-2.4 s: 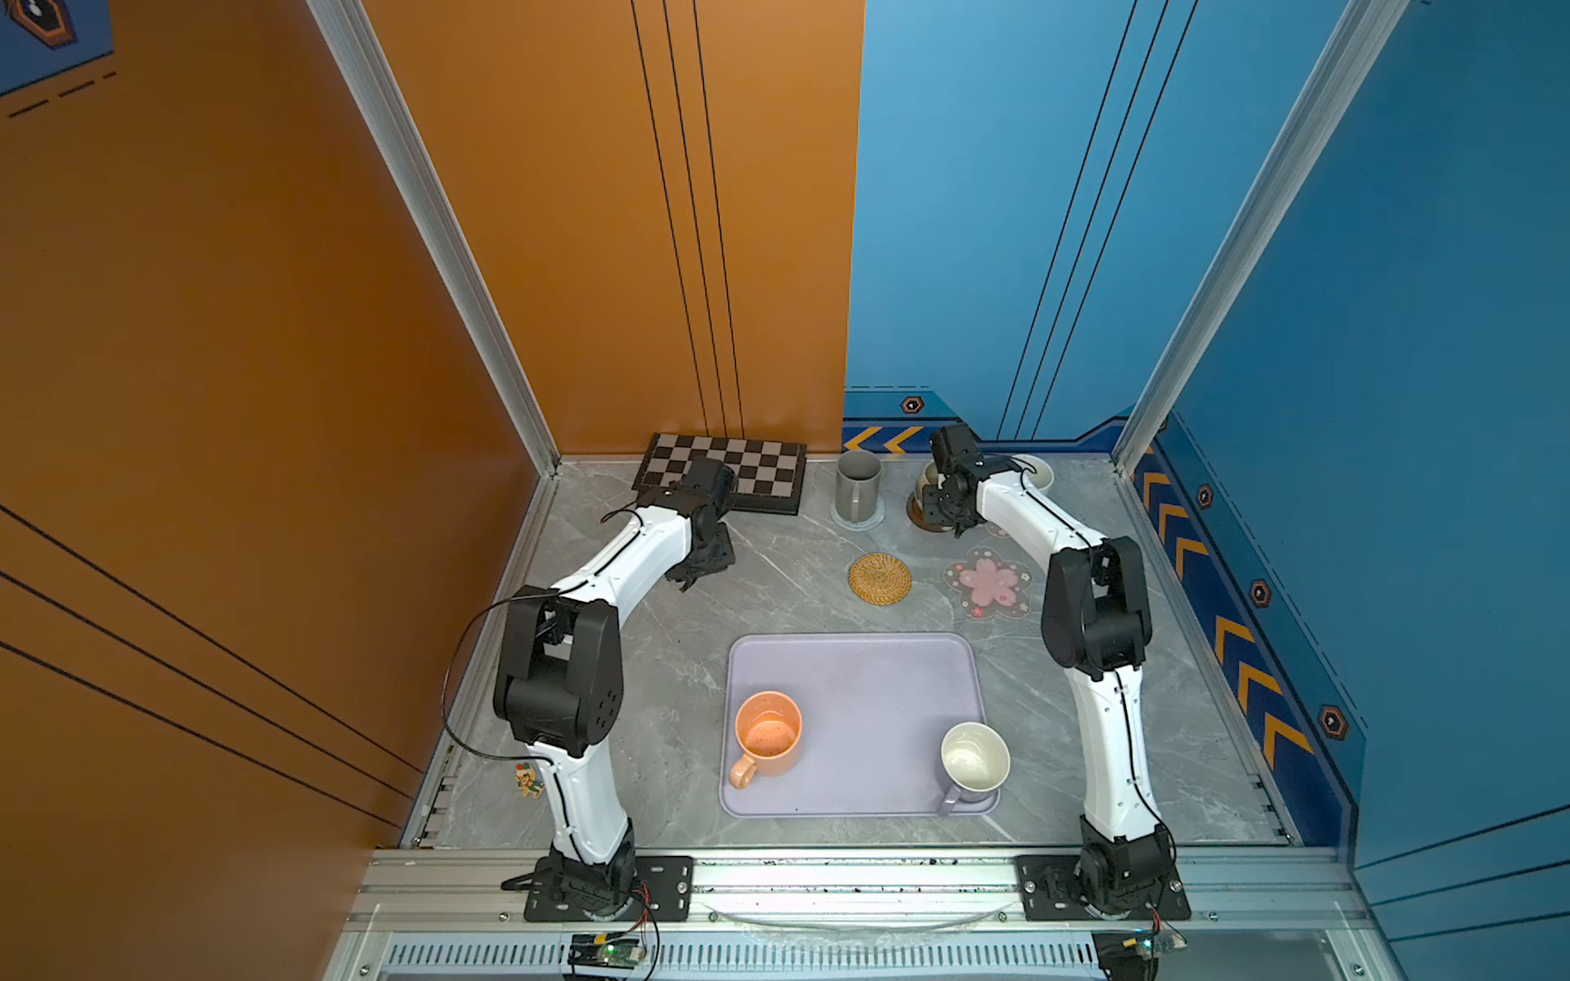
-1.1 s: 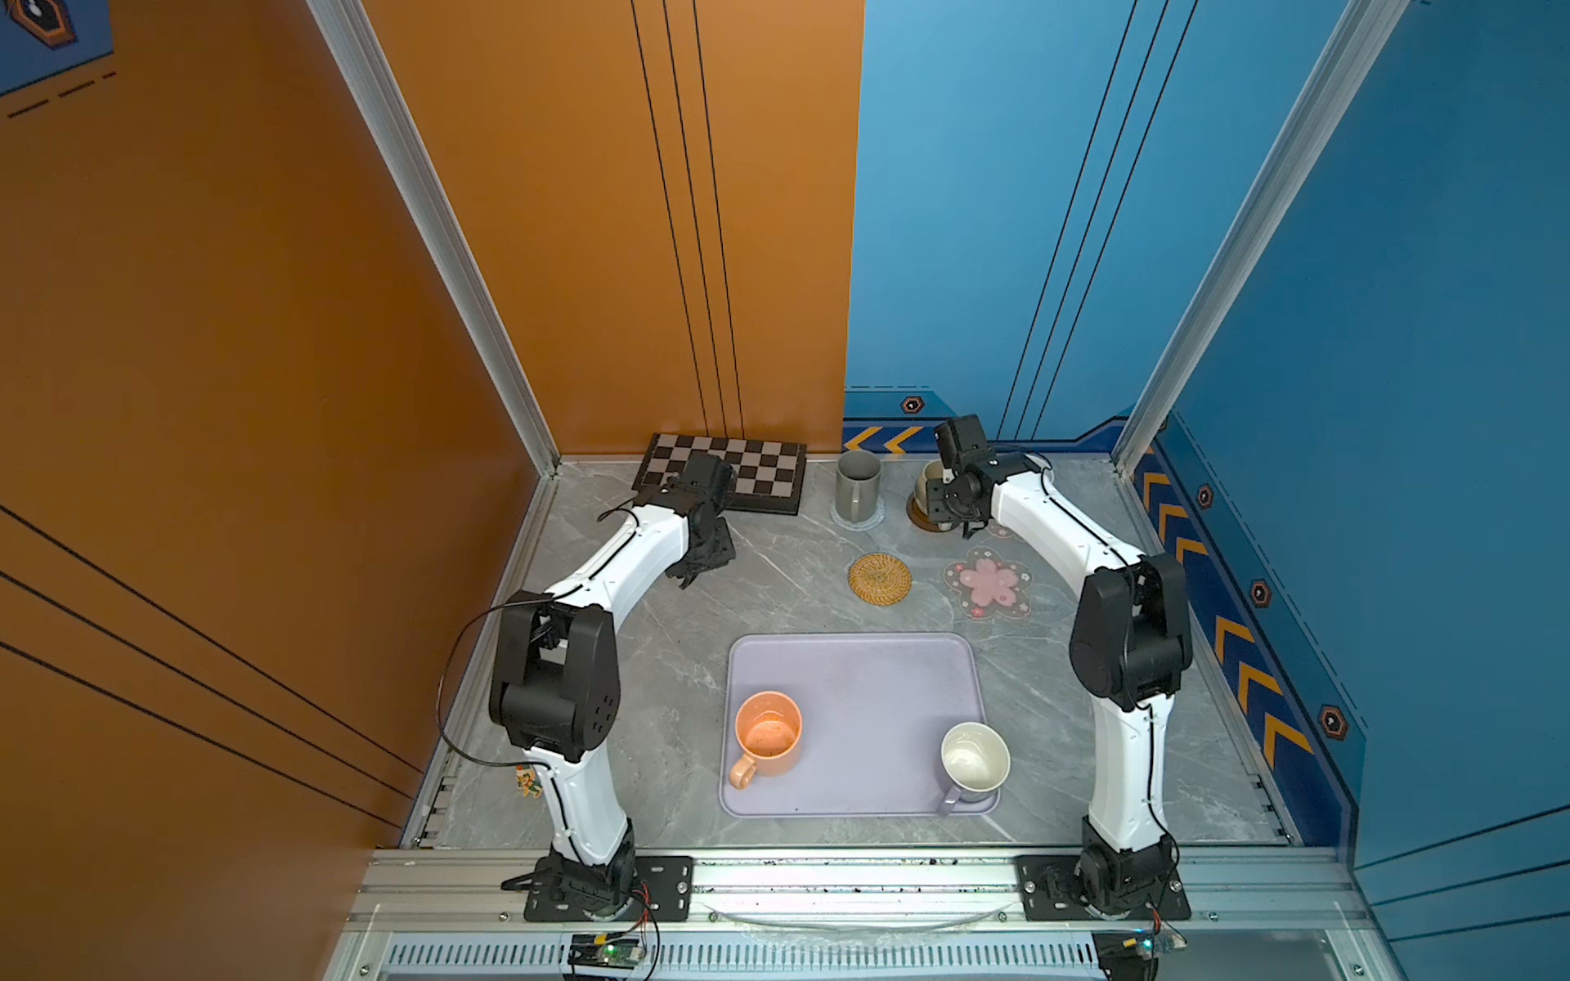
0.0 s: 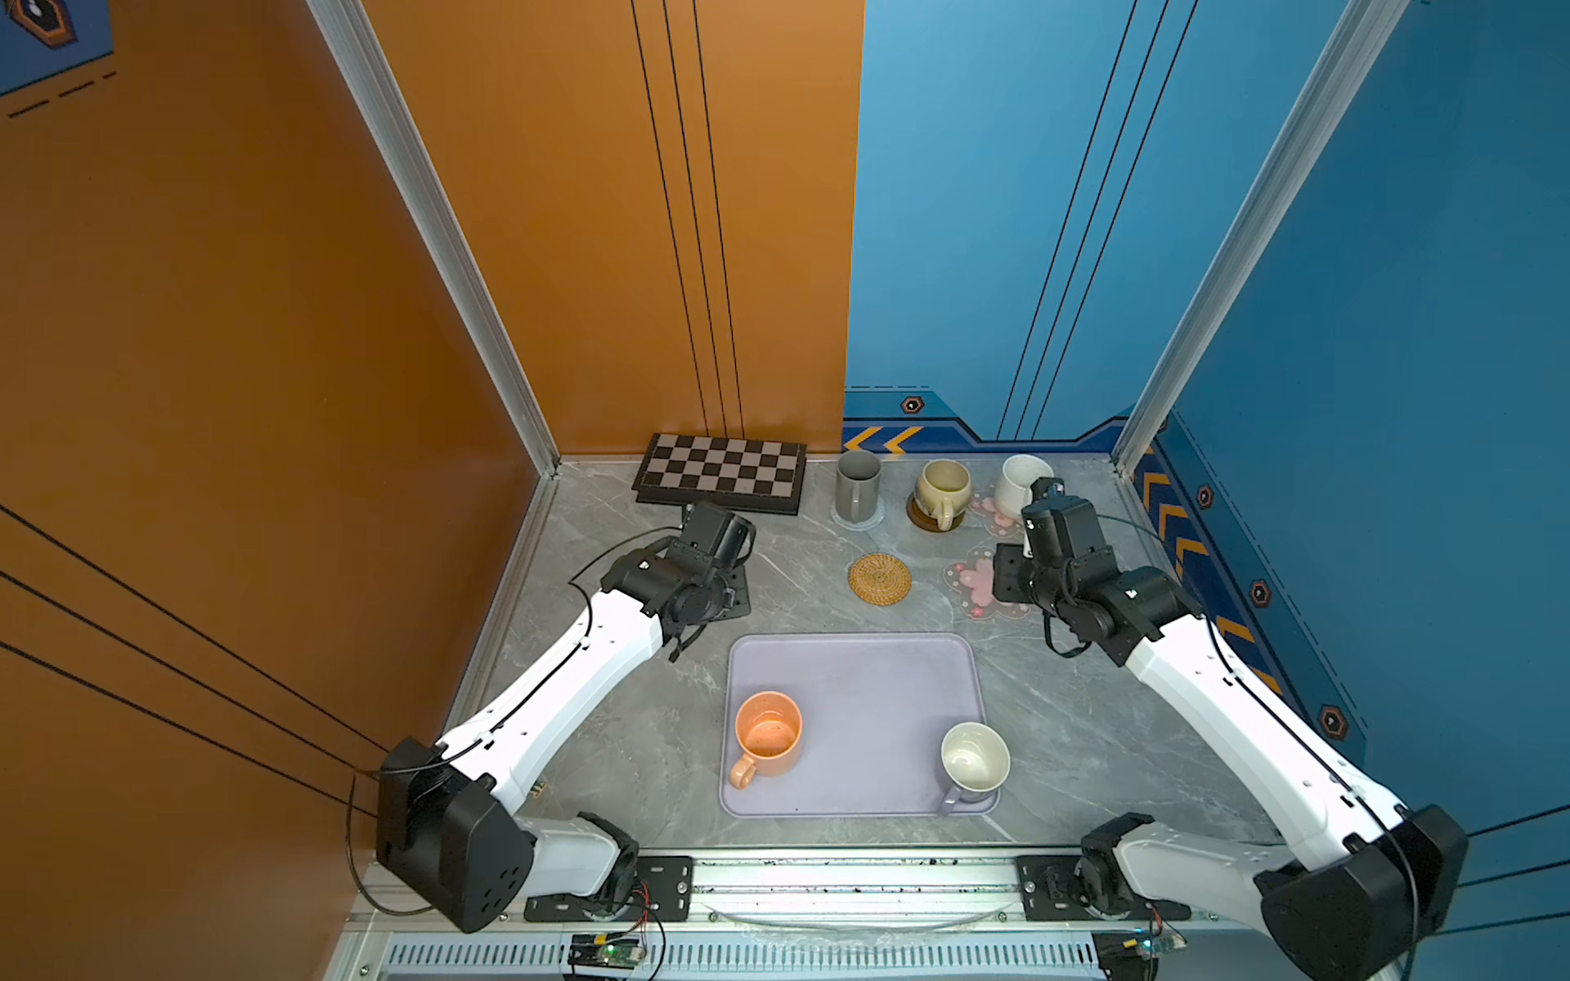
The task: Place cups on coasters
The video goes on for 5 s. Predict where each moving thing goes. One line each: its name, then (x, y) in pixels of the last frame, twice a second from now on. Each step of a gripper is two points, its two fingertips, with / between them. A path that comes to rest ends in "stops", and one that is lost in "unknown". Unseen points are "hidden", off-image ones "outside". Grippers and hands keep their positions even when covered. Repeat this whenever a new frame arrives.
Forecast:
robot's left gripper: (709, 597)/(733, 593) (708, 651)/(734, 650) (719, 713)/(745, 717) (731, 762)/(757, 770) (715, 779)/(744, 788) (714, 774)/(743, 785) (738, 773)/(766, 783) (757, 782)/(787, 786) stops
robot's right gripper: (996, 560)/(1031, 563) (1008, 604)/(1044, 610) (1010, 606)/(1048, 613) (1008, 606)/(1047, 613) (1007, 605)/(1047, 612) (1006, 602)/(1046, 609) (1008, 603)/(1048, 611) (1013, 605)/(1052, 613) stops

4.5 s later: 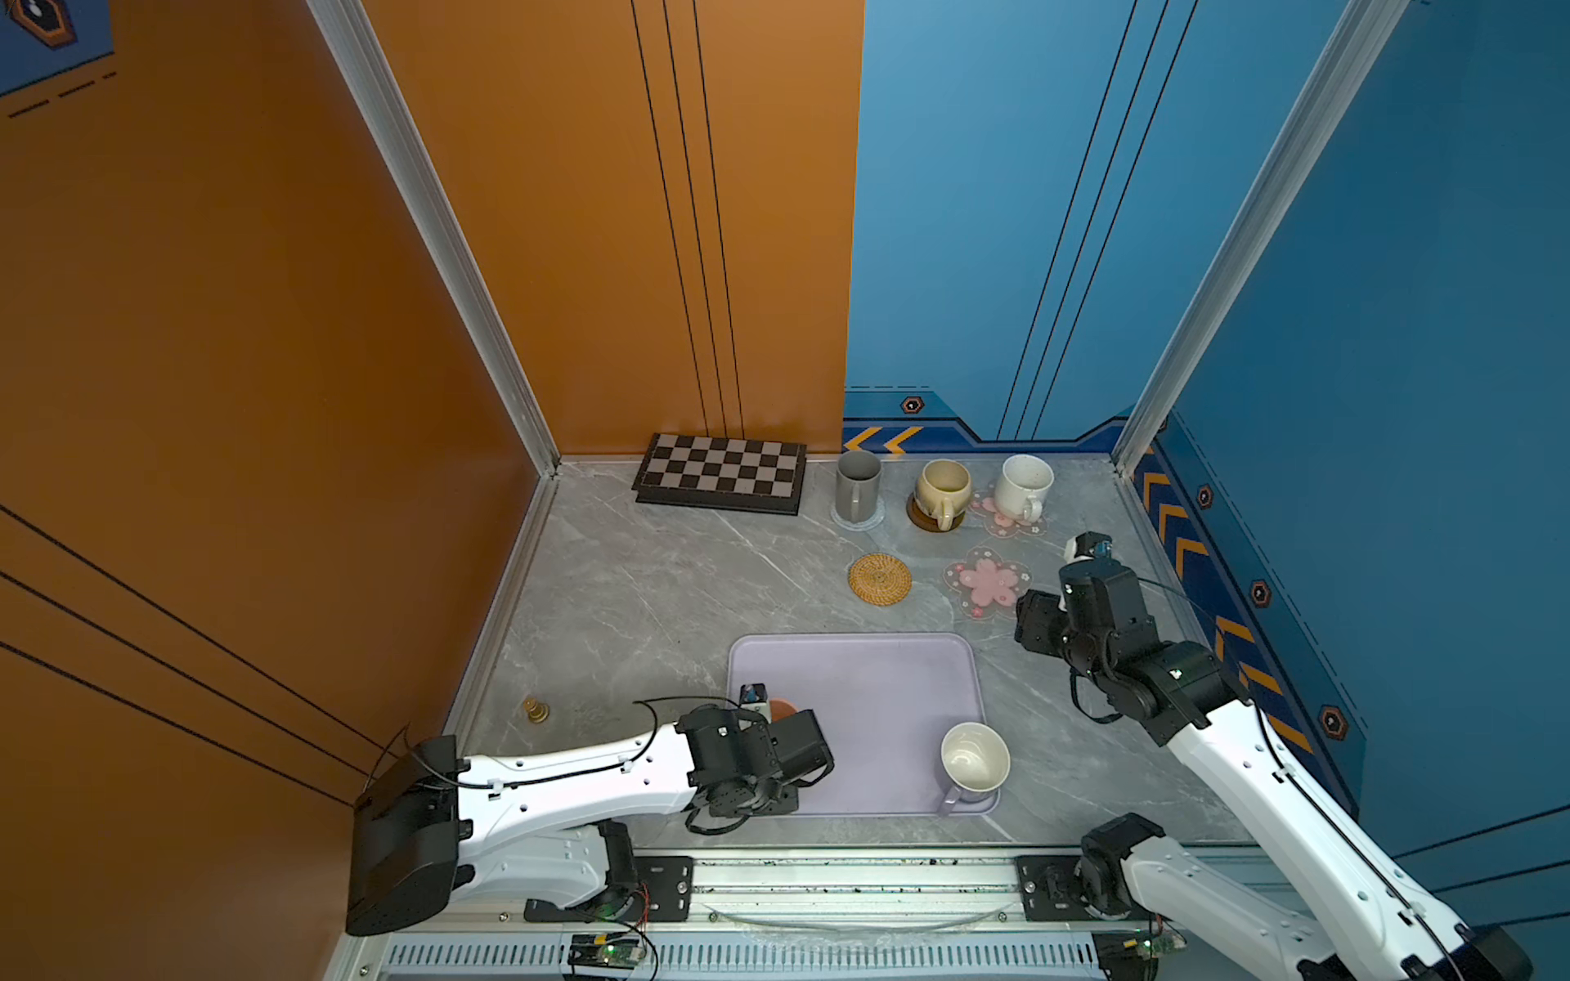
robot's left gripper: (756, 793)/(781, 791) (766, 790)/(780, 789) (767, 787)/(778, 787) (773, 780)/(784, 781) (799, 758)/(810, 760) (824, 730)/(835, 733) (844, 691)/(854, 693) (855, 654)/(865, 656) (853, 624)/(863, 626) (865, 610)/(875, 611) (872, 603)/(881, 604)

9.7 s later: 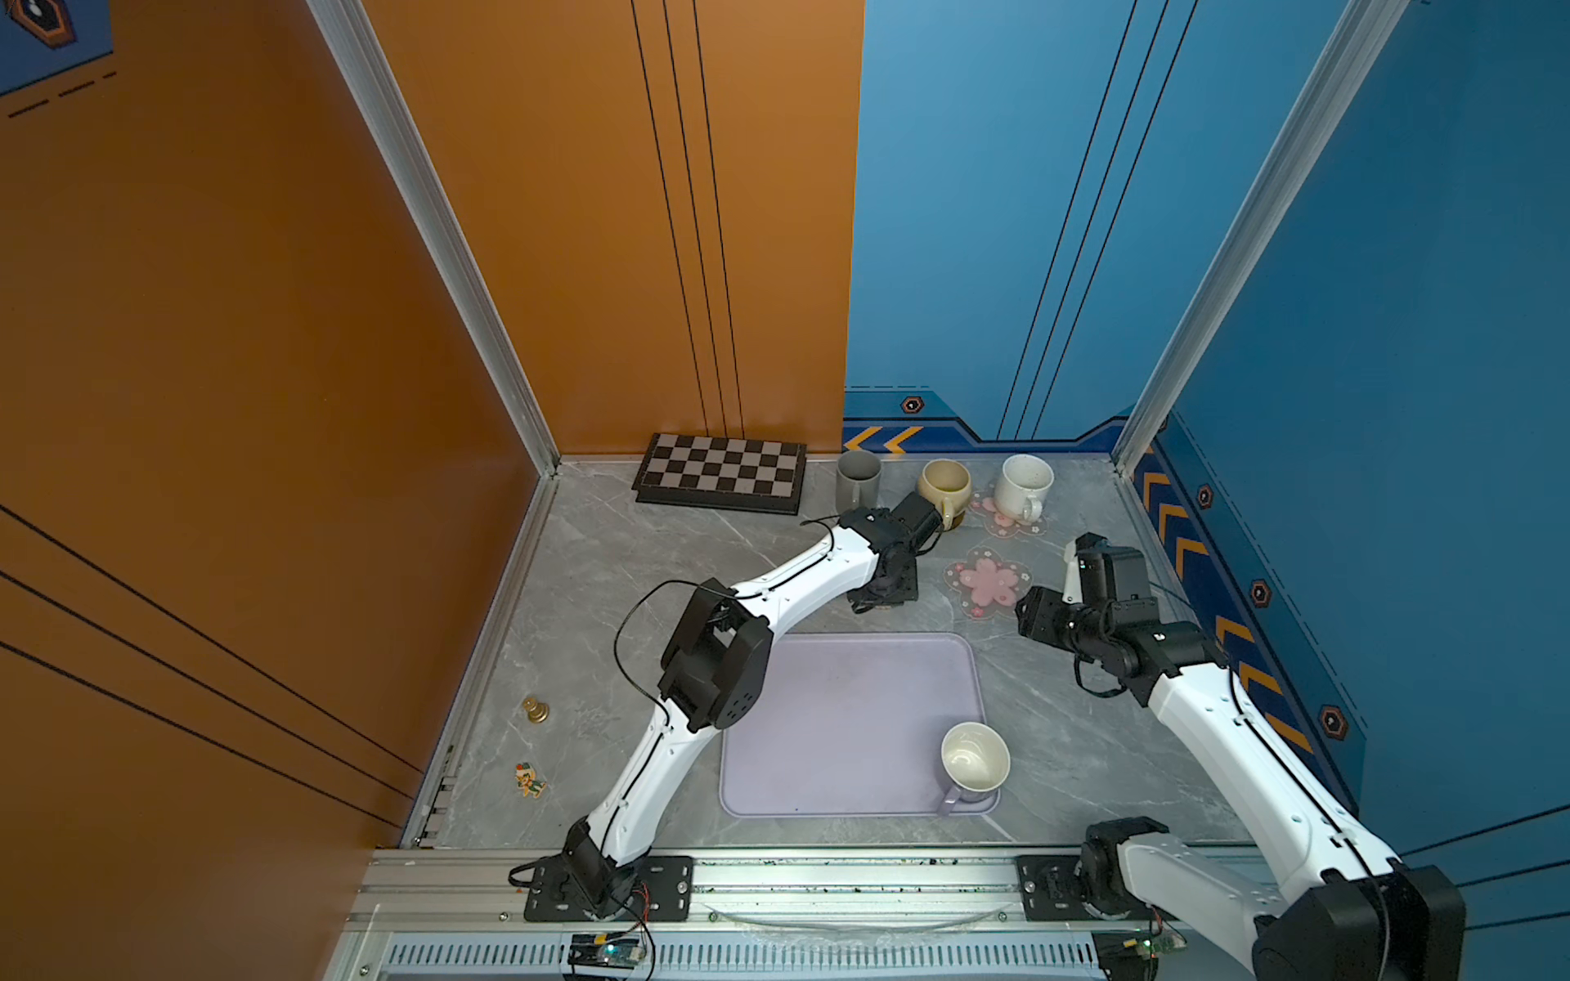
robot's left gripper: (883, 598)/(892, 598) (883, 599)/(897, 599) (883, 601)/(900, 601) (863, 604)/(902, 603) (831, 621)/(872, 624) (767, 634)/(808, 639) (736, 649)/(777, 652) (730, 653)/(771, 656) (730, 653)/(772, 654) (718, 650)/(760, 650) (706, 653)/(748, 650)
robot's right gripper: (1018, 607)/(1054, 619) (1019, 607)/(1055, 619) (1021, 605)/(1057, 617) (1027, 611)/(1064, 623) (1030, 618)/(1070, 629) (1013, 664)/(1055, 674) (983, 710)/(1021, 720) (953, 774)/(991, 781) (954, 809)/(993, 822) (942, 803)/(979, 822) (941, 803)/(979, 823)

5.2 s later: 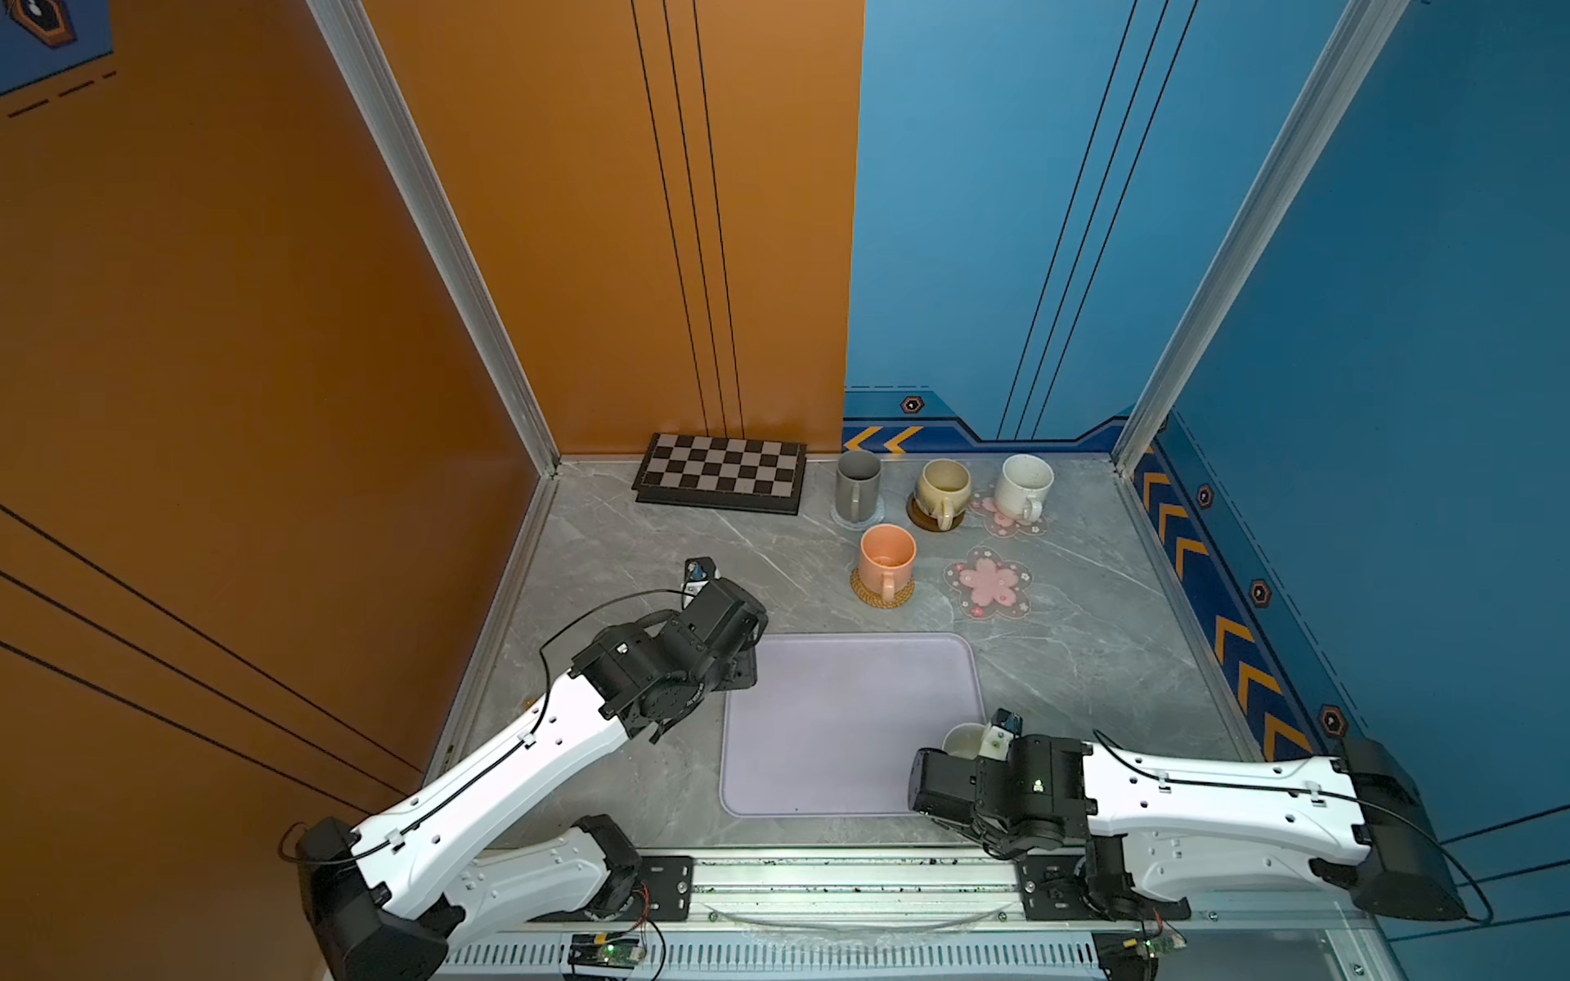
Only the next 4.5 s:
lavender mug with cream interior: (974, 763) (974, 763) (974, 763) (971, 760) (967, 752) (966, 740) (978, 717) (988, 696) (998, 660) (1001, 635)
robot's left gripper: (705, 653)/(747, 649) (707, 656)/(749, 652) (714, 658)/(756, 655) (715, 659)/(756, 655) (716, 659)/(756, 654) (716, 660)/(756, 655) (721, 661)/(760, 656) (727, 655)/(765, 651) (731, 646)/(769, 641) (736, 626)/(773, 621)
robot's right gripper: (945, 807)/(983, 825) (960, 816)/(993, 830) (966, 815)/(993, 821) (967, 817)/(982, 818) (971, 815)/(981, 816) (965, 794)/(975, 794) (977, 771)/(987, 772) (986, 751)/(995, 750) (1010, 707)/(1019, 705) (1011, 674)/(1021, 673)

